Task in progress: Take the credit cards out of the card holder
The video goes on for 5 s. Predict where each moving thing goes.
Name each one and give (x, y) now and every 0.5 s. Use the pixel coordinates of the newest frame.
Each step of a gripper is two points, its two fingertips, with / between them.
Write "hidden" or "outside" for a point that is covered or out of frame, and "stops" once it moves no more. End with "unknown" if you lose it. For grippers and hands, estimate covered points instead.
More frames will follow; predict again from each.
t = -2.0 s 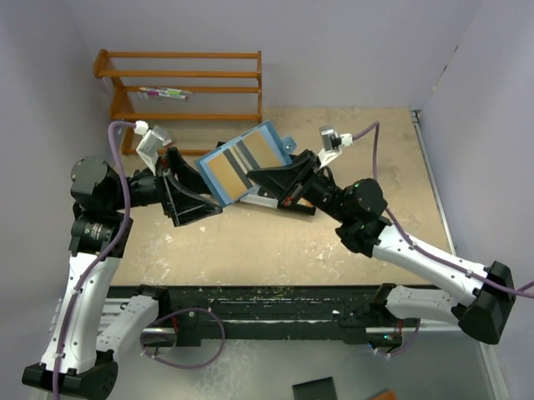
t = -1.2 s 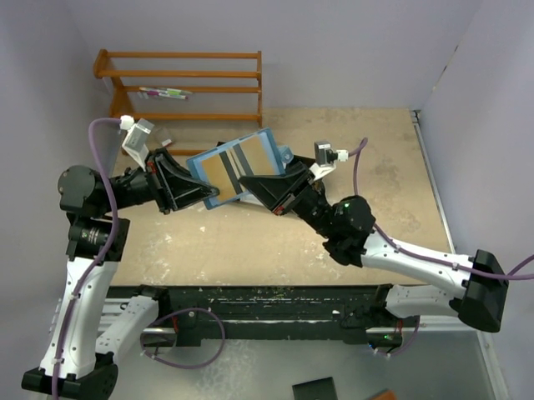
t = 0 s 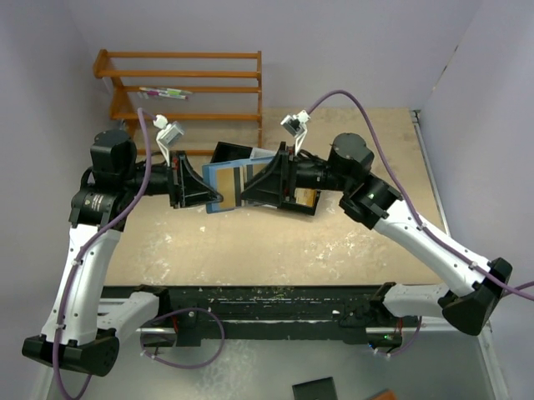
blue card holder: (242, 183) (241, 186) (240, 189) (239, 194) (239, 199) (239, 199) (232, 186) (225, 180) (226, 184) (226, 187) (227, 188)
gold credit card: (229, 188) (228, 191) (228, 194) (228, 198) (232, 202) (250, 199) (277, 186) (298, 184) (303, 186) stops
gold credit card: (259, 182) (259, 185) (258, 188) (257, 193) (260, 201) (261, 200) (250, 186) (240, 180) (242, 184) (243, 187) (244, 188)
robot's left gripper: (223, 196)/(223, 197) (223, 198)/(223, 198) (221, 204)/(221, 205) (220, 208)/(220, 209) (219, 210)/(219, 210) (219, 210)/(219, 210) (220, 194)/(220, 195) (210, 194)/(211, 195) (210, 198)/(210, 199) stops
robot's right gripper: (241, 194)/(244, 186) (245, 203)/(247, 193) (246, 206)/(246, 196) (238, 193)/(238, 191) (243, 199)/(243, 199) (263, 194)/(263, 194) (296, 178)/(296, 178) (304, 181)/(304, 181) (316, 178)/(316, 178) (304, 172)/(304, 172) (304, 178)/(304, 178)

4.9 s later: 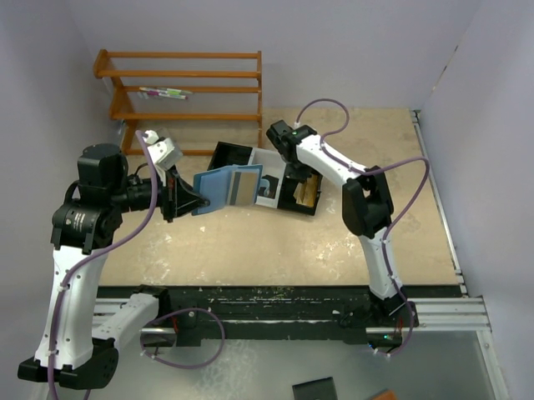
blue card holder: (227, 188) (227, 189) (230, 191) (238, 197) (240, 197) (242, 190) (243, 188) (243, 190) (242, 193) (241, 192) (239, 188)
gold credit card: (244, 188) (244, 189) (249, 191) (257, 199) (259, 200) (261, 193) (262, 191) (262, 194) (261, 196) (261, 195) (261, 191)
robot's left gripper: (210, 201)/(211, 201) (210, 201)/(210, 202) (211, 203)/(211, 203) (215, 209)/(215, 209) (218, 202)/(218, 203) (219, 199)/(219, 200) (221, 196)/(221, 196) (219, 200)/(219, 200) stops
robot's right gripper: (304, 179)/(304, 179) (300, 175)/(302, 176) (282, 152)/(310, 159) (281, 188)/(288, 169) (284, 200)/(287, 181) (283, 207)/(286, 189) (289, 215)/(290, 194) (291, 214)/(289, 192) (280, 209)/(278, 192) (276, 203)/(276, 188) (275, 202)/(278, 189)

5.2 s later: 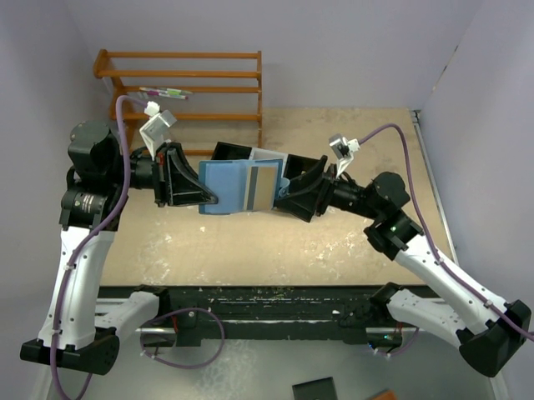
blue card holder: (239, 186) (237, 191) (237, 196) stops
gold credit card: (261, 188) (260, 194) (259, 199) stops
robot's left gripper: (218, 198)/(218, 199) (215, 203)/(214, 204) stops
robot's right gripper: (274, 201)/(278, 187) (271, 200)/(274, 186) (270, 202)/(272, 187) (288, 224)/(286, 199) (276, 215)/(276, 195) (288, 230)/(284, 204) (280, 222)/(276, 202) (277, 225)/(273, 203) (272, 223)/(268, 207) (272, 223)/(270, 214) (272, 219)/(271, 216)

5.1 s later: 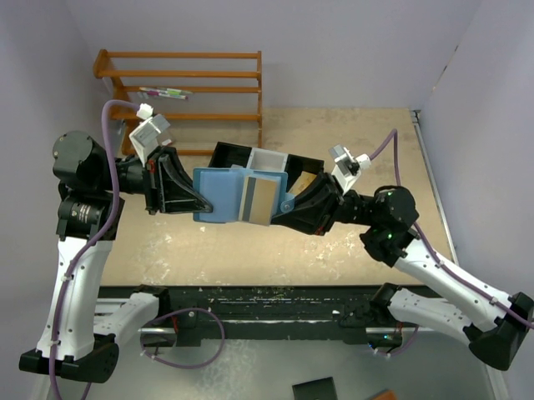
blue card holder: (239, 196) (239, 195) (238, 194) (237, 195) (224, 191) (223, 201) (224, 186) (225, 183) (226, 191) (226, 197) (226, 196)
gold credit card: (259, 200) (250, 202) (238, 201) (233, 197) (222, 195) (217, 204) (220, 189) (222, 185) (222, 194) (221, 200) (221, 200)
robot's left gripper: (213, 207)/(212, 207) (212, 207)/(212, 208) (215, 204)/(215, 205) (216, 206)/(215, 207) (218, 202)/(214, 217) (216, 210)/(215, 211) (220, 189)/(220, 190) (222, 194)/(222, 195) (220, 204)/(220, 205) stops
robot's right gripper: (272, 218)/(271, 216) (267, 217)/(262, 199) (228, 211)/(237, 193) (234, 203)/(237, 199) (225, 202)/(226, 200) (225, 220)/(228, 214) (279, 193)/(283, 179) (234, 202)/(237, 194) (236, 202)/(236, 196) (238, 201)/(238, 201) (235, 201)/(235, 196)

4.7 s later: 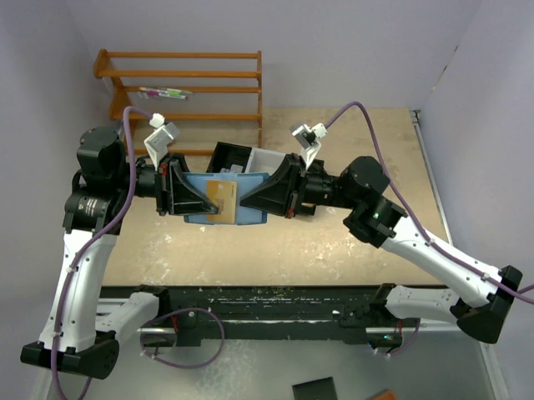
blue card holder: (226, 198) (225, 195) (226, 194) (226, 195) (221, 195) (205, 234) (209, 237) (221, 228) stops
gold credit card: (221, 202) (221, 199) (222, 198) (232, 198) (287, 180) (298, 187) (302, 187) stops
robot's left gripper: (218, 208)/(218, 209) (219, 206)/(218, 207) (220, 205)/(219, 205) (219, 205)/(219, 206) (216, 198)/(217, 200) (200, 229)/(200, 231) (201, 228)/(202, 230) (211, 228)/(211, 229) (217, 221)/(218, 228) (216, 211)/(220, 239) (148, 181)/(172, 192)
robot's right gripper: (241, 200)/(241, 200) (235, 201)/(235, 195) (232, 197)/(232, 196) (241, 197)/(241, 197) (301, 178)/(301, 178) (298, 186)/(298, 186) (301, 183)/(301, 183) (300, 180)/(302, 180) (313, 167)/(318, 169) (324, 166)/(349, 172) (363, 176)/(391, 189)

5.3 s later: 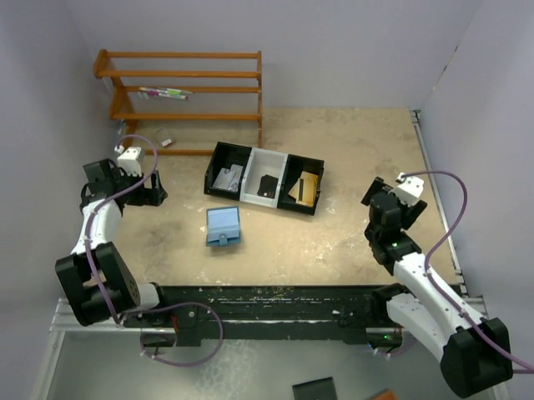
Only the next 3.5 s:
robot's left gripper: (142, 193)/(167, 194) (154, 208)/(179, 209) (158, 212)/(184, 217) (158, 213)/(185, 217) (147, 213)/(176, 213) (151, 214)/(179, 215) (159, 215)/(186, 219) (163, 218)/(190, 223)
robot's right gripper: (379, 188)/(406, 203) (387, 193)/(413, 211) (390, 200)/(415, 220) (372, 205)/(402, 215) (368, 202)/(399, 206) (361, 207)/(392, 209) stops

